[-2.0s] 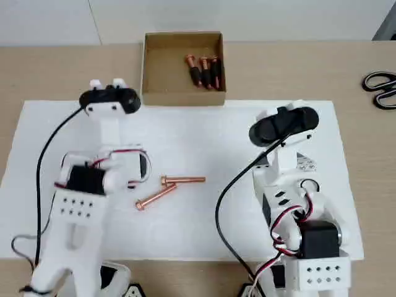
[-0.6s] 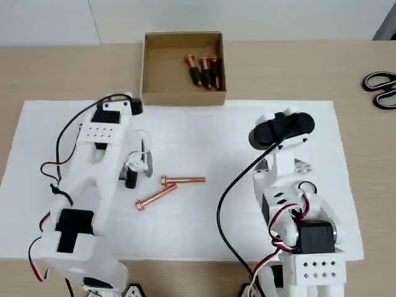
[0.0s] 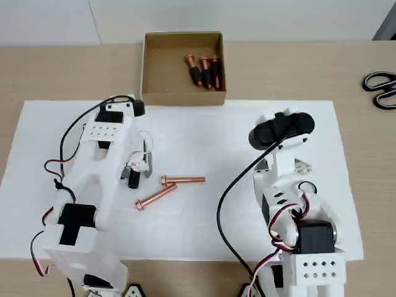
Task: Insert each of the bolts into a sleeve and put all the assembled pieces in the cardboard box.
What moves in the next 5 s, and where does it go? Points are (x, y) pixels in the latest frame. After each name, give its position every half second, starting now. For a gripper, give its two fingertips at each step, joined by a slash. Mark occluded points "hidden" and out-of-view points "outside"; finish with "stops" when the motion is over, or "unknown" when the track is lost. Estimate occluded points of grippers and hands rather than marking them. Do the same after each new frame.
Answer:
black sleeve: (134, 178) (145, 181) (161, 179) (185, 171) (209, 163) (232, 162) (238, 160) (238, 160) (238, 160) (238, 160) hidden
left gripper: (127, 175)/(148, 178) (138, 177)/(157, 180) (154, 175)/(172, 179) (179, 167)/(194, 172) (203, 160)/(216, 165) (225, 159)/(238, 164) (231, 154)/(245, 160) (217, 131)/(235, 137) (166, 99)/(182, 102) (127, 119)/(139, 120) (107, 125)/(115, 125)
right gripper: (265, 152)/(270, 150) (265, 152)/(270, 150) (270, 153)/(275, 151) (282, 153)/(288, 152) (294, 154)/(300, 153) (299, 157)/(306, 157) (299, 158)/(305, 158) (296, 159)/(302, 158) (278, 158)/(284, 157) (250, 154)/(260, 150) (235, 151)/(252, 148)

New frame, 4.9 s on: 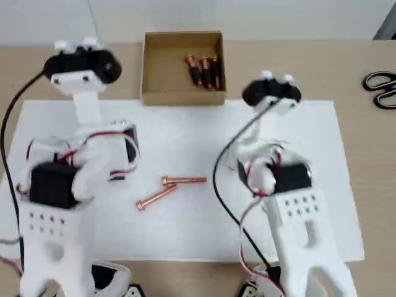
black sleeve: hidden (238, 160) (238, 160) (237, 160) (243, 160) hidden (276, 99) (293, 130) (298, 158) (295, 161) hidden
left gripper: (113, 124)/(122, 124) (82, 129)/(87, 129) (84, 133)/(88, 133) (84, 132)/(88, 132) (84, 132)/(89, 132) (109, 138)/(115, 138) (127, 146)/(133, 145) (133, 147)/(139, 143) (144, 150)/(150, 145) (162, 158)/(168, 152) (168, 164)/(173, 157)
right gripper: (236, 152)/(253, 146) (230, 150)/(250, 153) (227, 157)/(247, 162) (230, 159)/(244, 161) (236, 159)/(250, 161) (236, 128)/(250, 130) (255, 107)/(271, 108) (284, 131)/(301, 132) (290, 160)/(306, 160) (289, 163)/(304, 163) (292, 165)/(307, 165)

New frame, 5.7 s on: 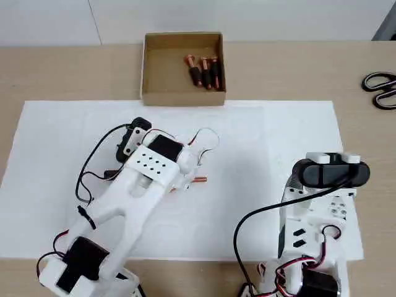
copper bolt: (184, 180) (184, 180) (184, 180) (184, 180) (184, 180) (184, 180) (184, 180) (184, 178) (188, 164) (187, 139) (168, 117)
left gripper: (178, 173)/(181, 165) (175, 174)/(179, 166) (175, 174)/(182, 160) (176, 175)/(188, 151) (179, 181)/(192, 146) (181, 185)/(190, 153) (182, 185)/(186, 165) (184, 182)/(186, 175) (188, 168)/(191, 161) (186, 144)/(191, 138) (168, 122)/(175, 117)
right gripper: (296, 168)/(311, 168) (296, 168)/(311, 168) (296, 168)/(311, 168) (296, 168)/(311, 168) (296, 168)/(311, 168) (296, 168)/(311, 168) (296, 168)/(311, 168) (296, 168)/(311, 168) (296, 169)/(312, 169) (275, 168)/(290, 166) (230, 160)/(245, 154)

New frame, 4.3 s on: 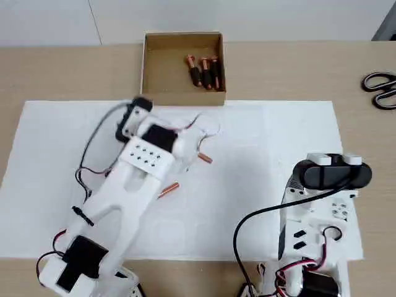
black sleeve: hidden (250, 162) (218, 152) (217, 149) (217, 148) hidden (218, 140) stops
copper bolt: (191, 150) (180, 121) (150, 111) (130, 98) (165, 98) (196, 105) (199, 104) (197, 107) (206, 115) (214, 124) (218, 136)
left gripper: (191, 155)/(194, 148) (179, 128)/(186, 123) (150, 114)/(159, 109) (132, 103)/(144, 100) (163, 99)/(176, 99) (194, 106)/(206, 108) (196, 104)/(208, 106) (193, 106)/(206, 108) (201, 114)/(214, 116) (209, 123)/(222, 125) (203, 120)/(225, 130)
right gripper: (296, 170)/(312, 170) (243, 165)/(257, 160) (211, 153)/(225, 145) (209, 149)/(223, 142) (209, 148)/(223, 141) (206, 149)/(220, 144) (208, 145)/(222, 138) (210, 141)/(225, 133) stops

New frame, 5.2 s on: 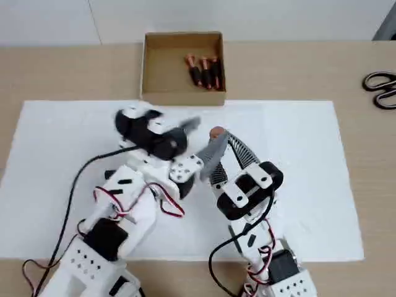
black sleeve: (219, 142) (222, 139) (236, 129) hidden hidden hidden hidden (175, 88) stops
copper bolt: (219, 140) (222, 138) (236, 126) hidden hidden hidden hidden (174, 87) stops
left gripper: (200, 119)/(226, 132) (123, 93)/(137, 98) (104, 127)/(109, 127) (83, 122)/(88, 122) (80, 122)/(85, 122) (80, 122)/(85, 122) (80, 122)/(85, 122) (80, 122)/(85, 122) (72, 125)/(77, 125) (58, 131)/(63, 131) (84, 130)/(89, 130)
right gripper: (210, 140)/(226, 132) (213, 137)/(230, 129) (220, 119)/(237, 111) (194, 88)/(207, 82) (182, 72)/(194, 67) (178, 78)/(190, 73) (171, 88)/(183, 81) (172, 79)/(187, 71) (180, 60)/(198, 52) (191, 40)/(210, 30) (291, 33)/(312, 27)

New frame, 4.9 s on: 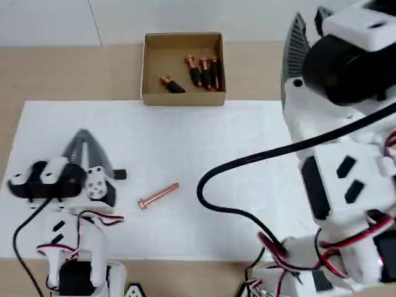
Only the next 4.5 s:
left gripper: (81, 129)/(86, 129) (97, 135)/(101, 135) (86, 156)/(91, 156) (79, 151)/(85, 150) (71, 161)/(74, 166) (94, 161)/(96, 173) (108, 162)/(111, 180) (110, 164)/(114, 185) (112, 165)/(115, 183) (113, 166)/(116, 183)
right gripper: (298, 13)/(321, 7) (262, 111)/(278, 106) (240, 135)/(251, 132) (237, 147)/(246, 144) (237, 148)/(246, 145) stops

